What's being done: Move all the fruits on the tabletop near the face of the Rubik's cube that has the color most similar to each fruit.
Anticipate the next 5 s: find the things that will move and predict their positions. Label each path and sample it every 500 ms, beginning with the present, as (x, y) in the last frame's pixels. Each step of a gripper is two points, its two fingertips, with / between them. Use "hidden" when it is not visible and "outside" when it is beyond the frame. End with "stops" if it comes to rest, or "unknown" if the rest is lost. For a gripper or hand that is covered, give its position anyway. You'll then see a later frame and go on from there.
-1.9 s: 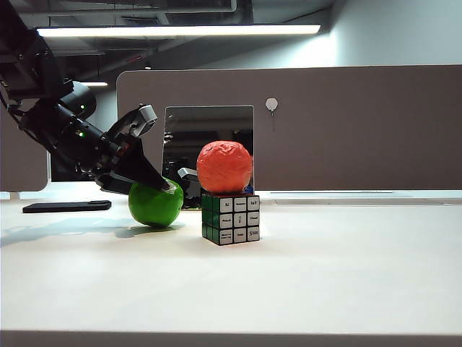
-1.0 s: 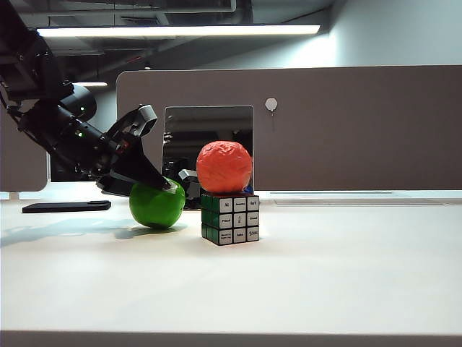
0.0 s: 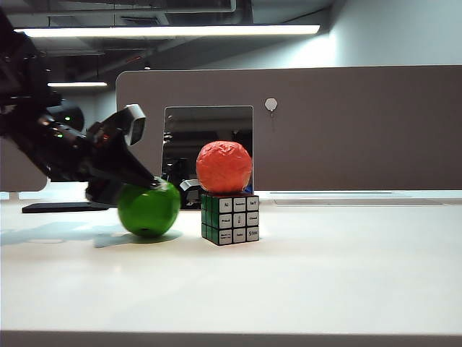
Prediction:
green apple: (149, 207) (146, 210) (140, 213) (146, 216) (151, 214) (151, 213) (151, 213) (134, 201) (140, 206) (151, 211) (160, 212)
robot's left gripper: (143, 214)/(149, 198) (136, 214)/(141, 195) (140, 220)/(142, 194) (149, 221)/(150, 196) (149, 220)/(156, 198) (148, 220)/(157, 197) (147, 221)/(158, 197) (128, 198)/(144, 184) (130, 208)/(149, 196) (151, 207)/(171, 199) (161, 209)/(182, 199)

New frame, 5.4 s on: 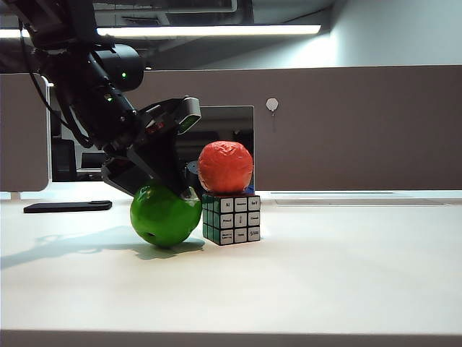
green apple: (166, 213) (165, 214) (171, 213) (180, 213) stops
robot's left gripper: (163, 210)/(184, 200) (163, 209)/(186, 199) (154, 200)/(181, 185) (146, 181)/(172, 164) (130, 145)/(156, 129) (79, 23)/(112, 9) outside outside outside outside outside

